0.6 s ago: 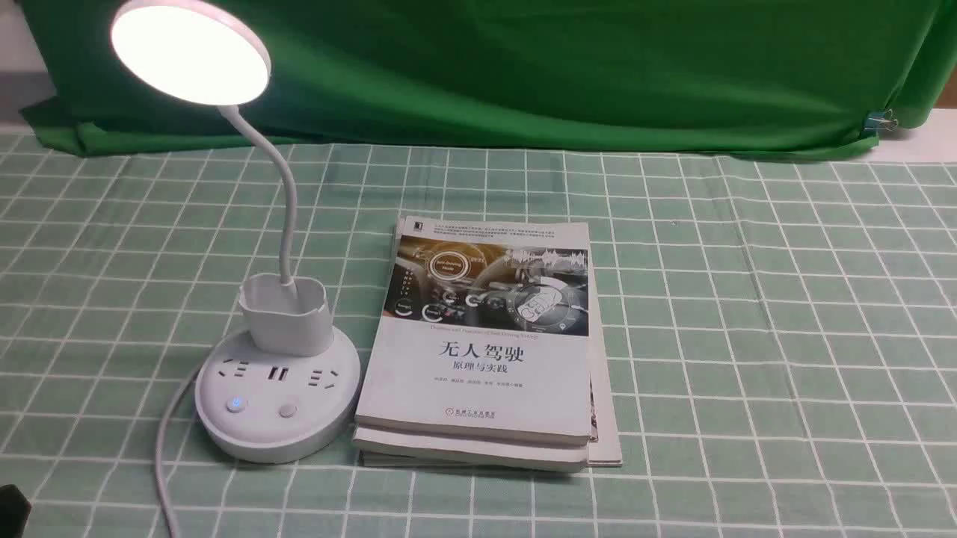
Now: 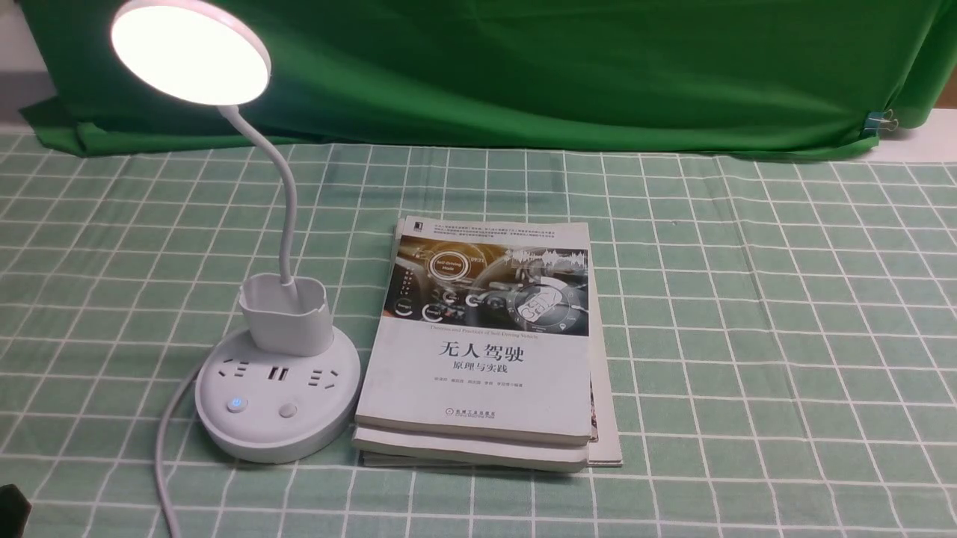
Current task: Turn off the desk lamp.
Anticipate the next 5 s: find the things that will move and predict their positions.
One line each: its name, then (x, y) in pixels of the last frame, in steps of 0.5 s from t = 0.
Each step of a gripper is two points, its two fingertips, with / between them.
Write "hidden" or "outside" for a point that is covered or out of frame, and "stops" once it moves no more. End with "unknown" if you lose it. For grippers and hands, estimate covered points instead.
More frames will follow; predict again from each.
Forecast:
robot's left gripper: outside outside (44, 435)/(44, 435) (245, 452)/(245, 452) (286, 412)/(286, 412) (287, 404)/(287, 404) (293, 421)/(293, 421) (264, 393)/(264, 393) (233, 425)/(233, 425) (301, 410)/(301, 410) (291, 409)/(291, 409)

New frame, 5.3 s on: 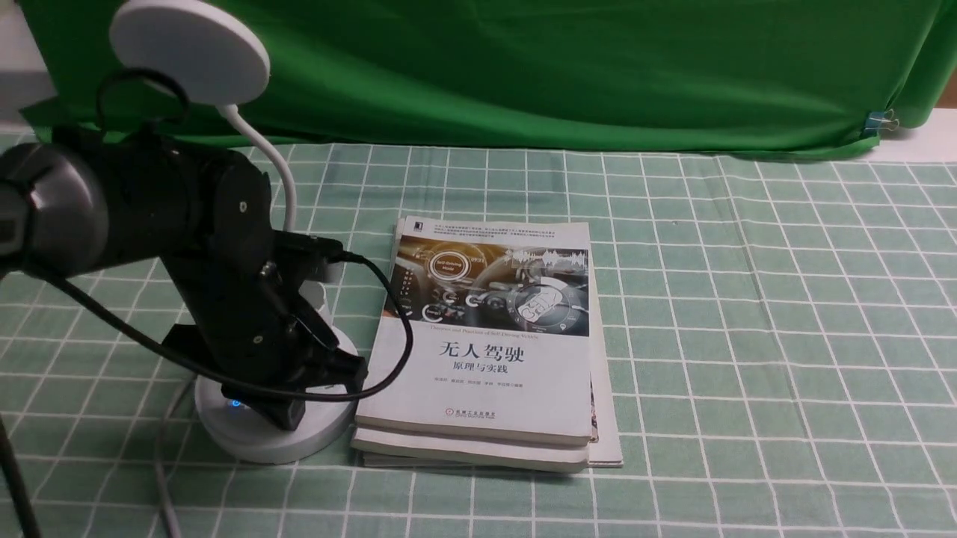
robot's left gripper: (295, 430)/(295, 430) (282, 395)/(282, 395) (182, 396)/(182, 396) (103, 448)/(103, 448) (125, 487)/(125, 487) (114, 483)/(114, 483) outside (5, 503)/(5, 503) (7, 510)/(7, 510) stops

